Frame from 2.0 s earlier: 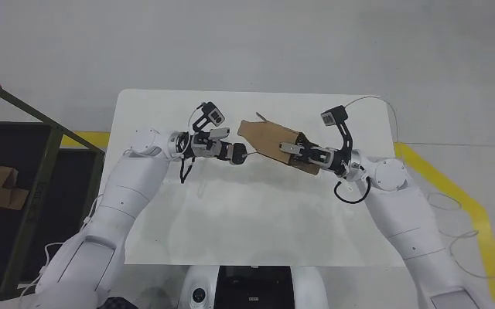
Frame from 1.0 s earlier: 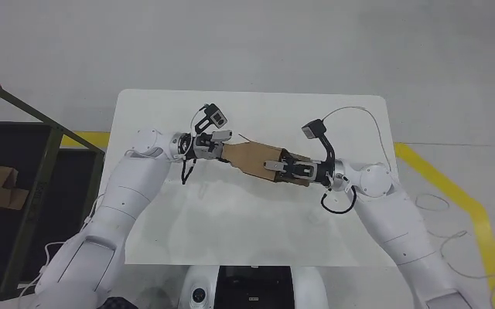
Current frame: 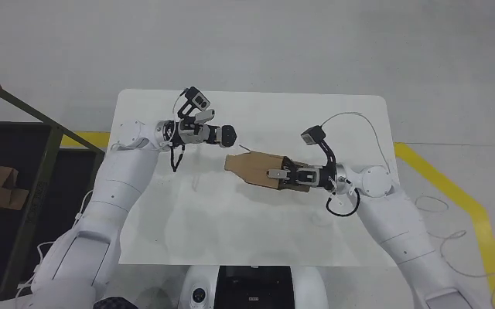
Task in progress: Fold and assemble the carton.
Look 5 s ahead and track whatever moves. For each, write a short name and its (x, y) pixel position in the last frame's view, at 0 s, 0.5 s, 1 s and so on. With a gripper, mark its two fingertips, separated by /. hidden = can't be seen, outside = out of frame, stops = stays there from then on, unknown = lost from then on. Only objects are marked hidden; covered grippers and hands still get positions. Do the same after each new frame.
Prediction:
brown cardboard carton: (263, 170) (259, 172) (260, 170) (262, 167) (265, 165) (268, 162) (269, 160) (271, 159) (273, 159) stops
robot's left gripper: (236, 137)/(212, 113) (244, 144)/(225, 119) (246, 151)/(228, 127) (247, 154)/(231, 132) (243, 156)/(236, 137) (242, 158)/(242, 144) (241, 156)/(241, 149) (240, 158)/(247, 151) (242, 160)/(248, 155) stops
robot's right gripper: (267, 173)/(266, 173) (258, 186)/(258, 185) (264, 170)/(264, 170) (263, 171)/(263, 171) (267, 168)/(267, 168) (271, 164)/(271, 164) (270, 161)/(270, 161) stops

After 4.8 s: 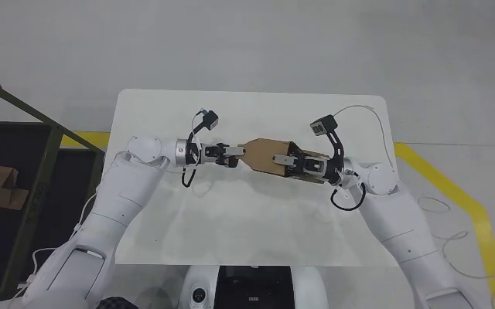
robot's left gripper: (238, 159)/(244, 151) (244, 162)/(250, 155) (239, 160)/(244, 151) (244, 162)/(251, 155) (245, 164)/(252, 158) (248, 164)/(255, 160) (246, 160)/(253, 155) (244, 159)/(251, 153) (243, 159)/(251, 152) (242, 161)/(252, 154) (246, 164)/(255, 158)

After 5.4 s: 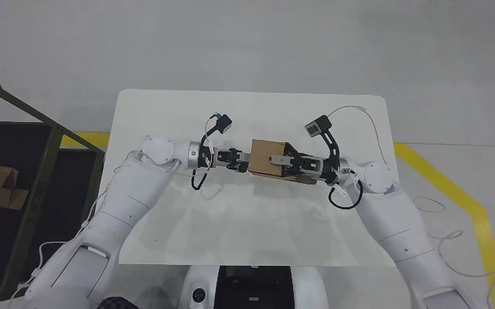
brown cardboard carton: (275, 160) (274, 160) (274, 160) (274, 159) (275, 161) (276, 161) (277, 161) (277, 160) (280, 158) (284, 155) (282, 154)
robot's left gripper: (248, 164)/(257, 158) (249, 164)/(257, 159) (250, 166)/(257, 160) (243, 164)/(250, 156) (245, 167)/(255, 160) (251, 168)/(261, 163) (252, 168)/(262, 163) (238, 158)/(244, 150) (233, 147)/(236, 151) (234, 135)/(240, 169) (232, 128)/(239, 164)
robot's right gripper: (269, 159)/(269, 159) (269, 159)/(268, 159) (269, 159)/(269, 159) (270, 159)/(270, 159) (270, 160)/(270, 160) (272, 159)/(271, 159) (271, 160)/(271, 160) (272, 158)/(272, 158) (275, 156)/(275, 157) (280, 152)/(280, 152) (279, 151)/(279, 151)

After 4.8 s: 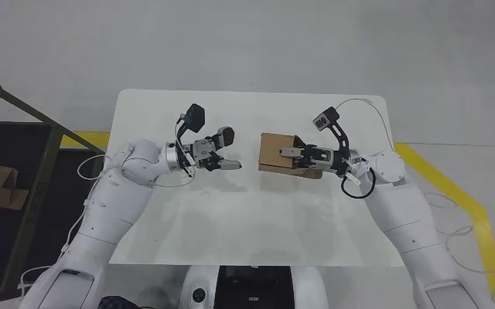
brown cardboard carton: (283, 154) (281, 154) (278, 153) (270, 162) (265, 165) (263, 163) (262, 163) (260, 158) (255, 152) (258, 158) (260, 163)
robot's left gripper: (234, 134)/(240, 168) (234, 132)/(244, 176) (242, 139)/(248, 182) (247, 145)/(248, 192) (249, 148)/(250, 191) (252, 153)/(254, 184) (252, 154)/(253, 181) (247, 151)/(249, 178) (242, 146)/(245, 173) (246, 151)/(249, 177) (249, 154)/(251, 183)
robot's right gripper: (279, 151)/(279, 151) (280, 143)/(280, 144) (278, 143)/(277, 144) (269, 156)/(269, 156) (262, 160)/(262, 160) (259, 160)/(258, 160) (263, 152)/(255, 161) (290, 131)/(280, 140) (294, 160)/(294, 160) (275, 162)/(275, 162) (260, 166)/(260, 166)

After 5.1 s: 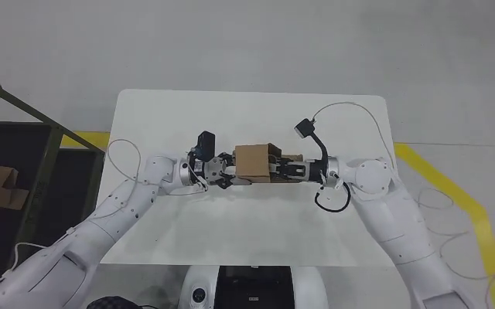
robot's right gripper: (258, 167)/(258, 167) (288, 148)/(288, 148) (275, 152)/(275, 152) (263, 165)/(264, 165) (312, 144)/(312, 144) (286, 171)/(286, 171) (281, 175)/(281, 175) (282, 171)/(282, 171) (279, 172)/(280, 172) stops

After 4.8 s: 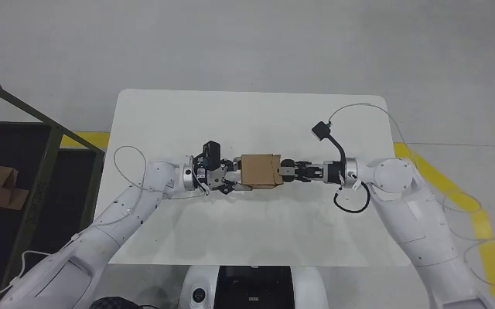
robot's right gripper: (277, 171)/(278, 170) (277, 171)/(277, 171) (273, 171)/(273, 171) (273, 175)/(274, 174) (272, 170)/(272, 170) (272, 165)/(273, 165) (272, 163)/(273, 163) (273, 164)/(274, 164) (267, 164)/(268, 164) (265, 163)/(269, 163) (272, 168)/(275, 167)

